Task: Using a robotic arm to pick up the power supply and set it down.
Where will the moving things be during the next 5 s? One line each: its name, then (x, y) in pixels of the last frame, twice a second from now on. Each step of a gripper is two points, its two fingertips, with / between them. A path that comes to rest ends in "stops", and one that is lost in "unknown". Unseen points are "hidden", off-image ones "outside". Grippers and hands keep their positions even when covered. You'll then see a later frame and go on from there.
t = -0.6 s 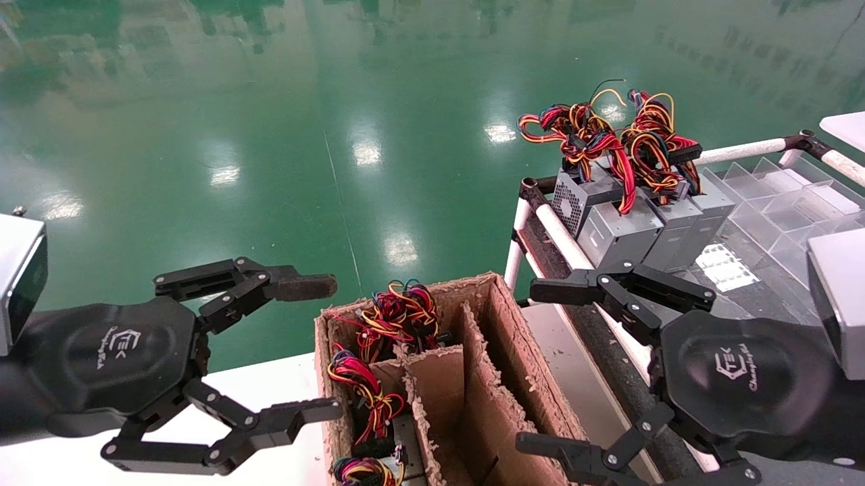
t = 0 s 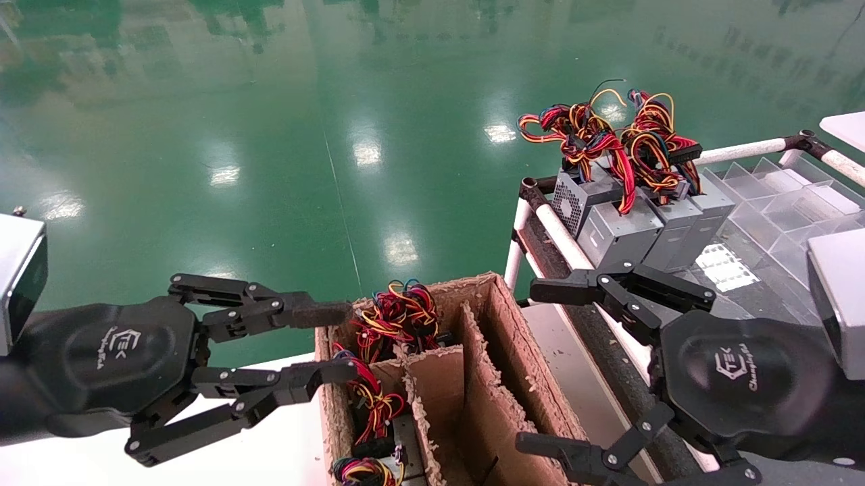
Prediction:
gray power supply with colored cables: (377, 478) (377, 478) (377, 478) (377, 478) (377, 478) (377, 478) (377, 478) (402, 440) (445, 377) (513, 317) (688, 271)
robot's left gripper: (349, 378)/(349, 306) (355, 351)/(355, 329) (356, 346)/(356, 333) (353, 363)/(353, 318) (341, 398)/(341, 292) (328, 419)/(330, 279) stops
robot's right gripper: (522, 440)/(529, 318) (522, 440)/(529, 318) (519, 433)/(529, 317) (475, 472)/(488, 373) outside/(416, 438) outside/(369, 457) outside/(356, 475) (349, 485)/(354, 470) (400, 352)/(405, 342) (560, 185)/(565, 179) (732, 149)/(738, 144)

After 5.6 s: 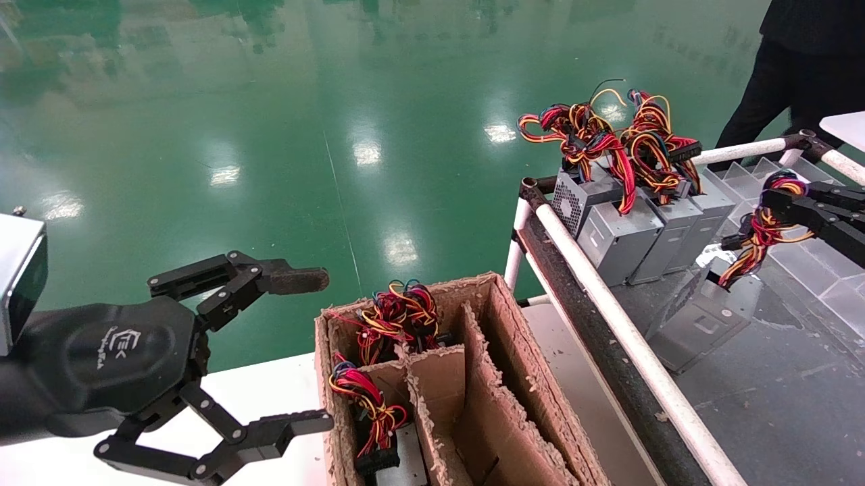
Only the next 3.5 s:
gray power supply with colored cables: (715, 301) (702, 298) (663, 280) (648, 273) stops
robot's right gripper: (758, 203)/(763, 198) (737, 205)/(743, 200) (675, 195)/(679, 189) (641, 190)/(646, 184) (644, 194)/(653, 182) (643, 182)/(664, 157) (636, 184)/(664, 147) (616, 215)/(643, 164)

